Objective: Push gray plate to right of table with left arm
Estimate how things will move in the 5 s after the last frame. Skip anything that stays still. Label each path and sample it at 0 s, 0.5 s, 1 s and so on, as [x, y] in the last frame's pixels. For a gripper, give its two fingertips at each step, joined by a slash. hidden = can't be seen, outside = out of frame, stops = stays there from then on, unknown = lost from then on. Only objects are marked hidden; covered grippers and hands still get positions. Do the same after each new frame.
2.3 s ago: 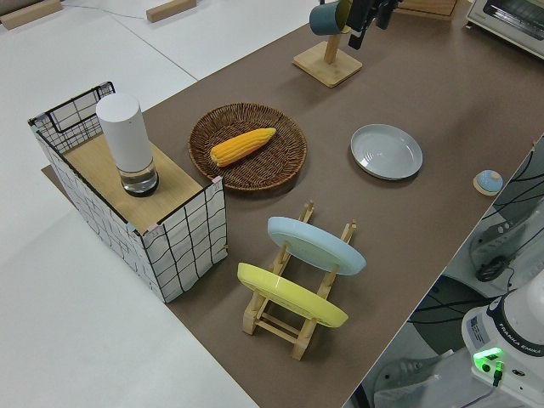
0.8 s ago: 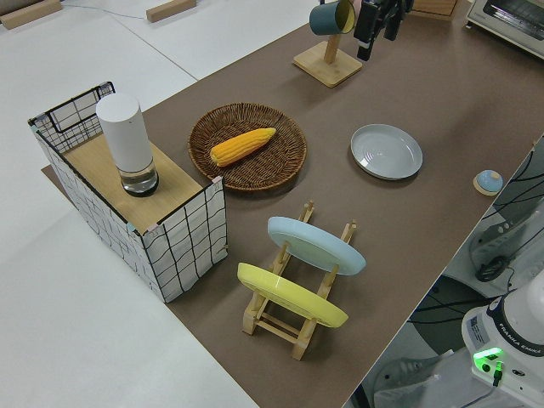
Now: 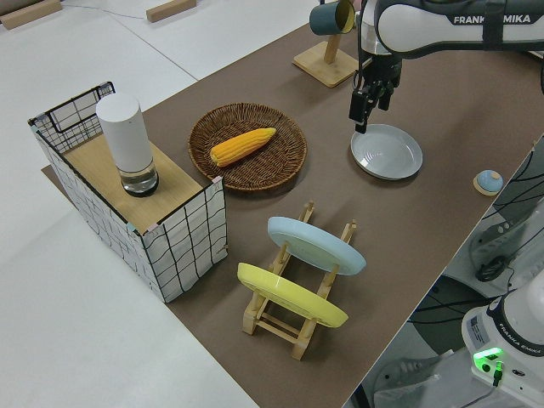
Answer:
gray plate: [387, 151] [387, 151] [387, 151] [387, 151] [388, 152] [392, 155] [404, 148] [416, 141] [427, 134] [435, 126] [443, 119]
black robot gripper: [360, 131]/[383, 109] [366, 159]/[385, 134] [370, 177]/[386, 152] [373, 181]/[386, 157] [375, 183]/[385, 163] [378, 178]/[381, 173] [392, 171]/[395, 166] [406, 163]/[408, 159] [419, 156]/[420, 152] [428, 149]/[430, 145] [438, 141]/[440, 137]

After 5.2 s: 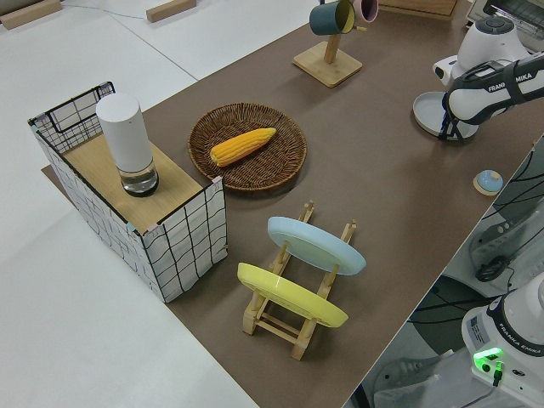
gray plate: [446, 116] [449, 110] [452, 104] [455, 98] [458, 96] stops
black robot gripper: [442, 139]/[444, 134] [445, 132]/[447, 128] [449, 126]/[451, 122] [452, 120]/[454, 116] [455, 118]/[457, 113] [454, 121]/[461, 105] [451, 122]/[461, 101] [434, 119]/[445, 96] [408, 114]/[420, 90] [384, 106]/[399, 81] [372, 86]/[392, 64]

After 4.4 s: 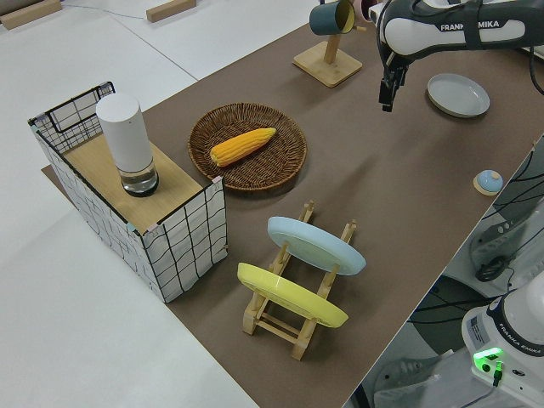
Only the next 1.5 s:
black robot gripper: [387, 110]/[400, 85] [374, 90]/[394, 67] [362, 70]/[387, 49] [354, 57]/[382, 37]

